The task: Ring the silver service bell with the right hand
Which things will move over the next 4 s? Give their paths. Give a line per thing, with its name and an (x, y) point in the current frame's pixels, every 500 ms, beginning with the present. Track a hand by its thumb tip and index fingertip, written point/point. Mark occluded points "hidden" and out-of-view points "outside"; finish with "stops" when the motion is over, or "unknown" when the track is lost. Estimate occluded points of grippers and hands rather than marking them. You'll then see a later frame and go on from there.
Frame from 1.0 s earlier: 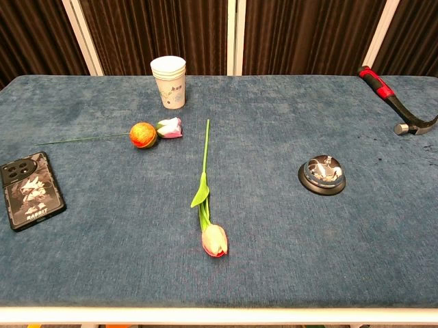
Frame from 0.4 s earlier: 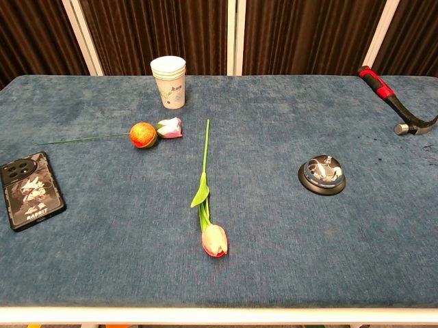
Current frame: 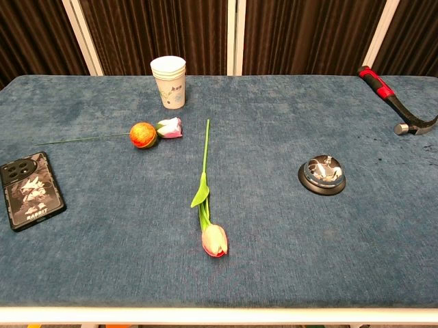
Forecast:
right robot hand: outside (437, 135)/(398, 105) (383, 163)/(344, 139) (368, 175)/(328, 152) (367, 180)/(329, 153) (366, 180)/(327, 154) (365, 176)/(327, 150) (372, 172)/(333, 147) outside

